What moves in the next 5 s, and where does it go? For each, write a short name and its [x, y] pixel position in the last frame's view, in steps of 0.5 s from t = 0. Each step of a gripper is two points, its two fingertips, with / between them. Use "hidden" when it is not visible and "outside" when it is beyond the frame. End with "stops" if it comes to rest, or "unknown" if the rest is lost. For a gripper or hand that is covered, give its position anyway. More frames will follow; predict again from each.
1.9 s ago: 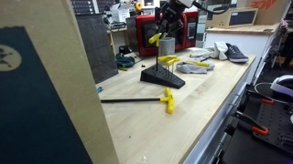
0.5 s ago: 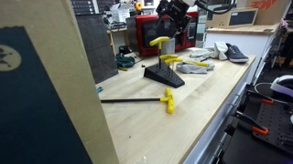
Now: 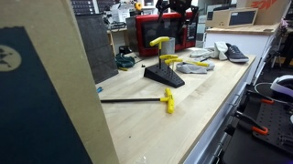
large yellow T-handle hex key: [201, 61] [201, 61] [201, 61] [201, 61] [201, 61] [201, 61] [201, 61] [201, 61] [200, 62] [199, 55] [197, 45]
grey cloth: [195, 67] [195, 67] [195, 67] [195, 67] [195, 67] [195, 67] [195, 67] [195, 67] [195, 68] [194, 65] [193, 62]
gripper: [178, 31]/[159, 22] [198, 29]/[177, 26] [199, 40]/[182, 44] [200, 43]/[183, 48] [205, 45]/[189, 51] [212, 53]/[199, 58] [215, 54]/[203, 59] [210, 57]/[199, 63] [202, 62]/[197, 65] [199, 64]/[196, 65] [193, 50]/[190, 51]

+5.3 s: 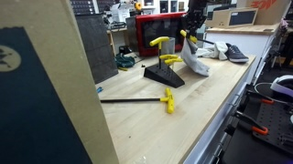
large yellow T-handle hex key: [195, 39] [197, 35] [204, 34] [217, 32] [221, 41] [212, 54] [207, 63] stops
grey cloth: [193, 59] [187, 55] [192, 56] [202, 58] [204, 63] [202, 68] [202, 71] stops
gripper: [191, 37]/[188, 38] [193, 34]/[189, 34] [199, 29]/[196, 29] [217, 28]/[213, 29] [217, 41]/[213, 42] [207, 56]/[204, 57] [201, 59]/[192, 62] [207, 48]/[193, 51] [211, 53]/[195, 54] [208, 55]/[192, 55] [206, 58]/[191, 58]

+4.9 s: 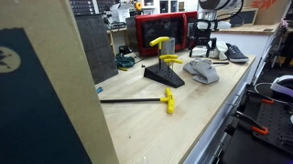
gripper: [206, 57]/[191, 56] [205, 60]/[191, 60] [202, 62]/[195, 62] [204, 61]/[193, 61] [203, 62]/[197, 62] [206, 61]/[197, 61] [211, 59]/[200, 59] [215, 57]/[203, 58] [212, 60]/[202, 60] [209, 60]/[200, 61] [206, 62]/[201, 62]

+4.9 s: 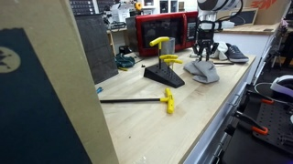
gripper: [207, 61]/[201, 62] [203, 62]/[203, 62] [207, 62]/[201, 62] [206, 63]/[202, 64] [206, 63]/[202, 63] [203, 55]/[200, 55] [212, 54]/[203, 56] [218, 58]/[208, 61] [225, 51]/[215, 57] [224, 51]/[214, 57] [217, 52]/[215, 57]

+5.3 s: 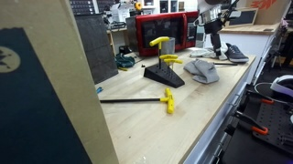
large yellow T-handle hex key: [215, 64] [215, 64] [215, 64] [215, 64] [215, 64] [215, 64] [215, 64] [216, 64] [217, 65] [215, 62] [210, 56]
gripper: [216, 52]/[219, 56] [218, 58]/[227, 58] [222, 58]/[233, 56] [218, 57]/[227, 56] [216, 59]/[225, 59] [215, 61]/[223, 62] [214, 64]/[221, 65] [216, 67]/[219, 67] [217, 68]/[219, 68] [217, 65]/[218, 65] [214, 57]/[215, 57]

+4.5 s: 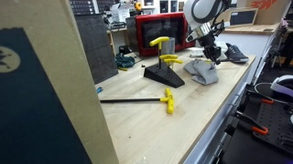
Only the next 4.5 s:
large yellow T-handle hex key: [215, 62] [209, 55] [203, 51] [193, 47] [185, 40] [177, 36] [176, 34] [175, 33] [175, 31] [173, 31]
grey cylindrical cup: [167, 48] [167, 48] [167, 48] [167, 48] [165, 49] [163, 51] stops
gripper: [216, 64]/[218, 64] [213, 56]/[215, 56] [206, 53]/[208, 54] [195, 50]/[196, 51] [187, 41]/[188, 42] [181, 33]/[182, 33] [181, 30]/[181, 31] [179, 23]/[180, 23] [180, 26]/[181, 26] [178, 30]/[178, 31]

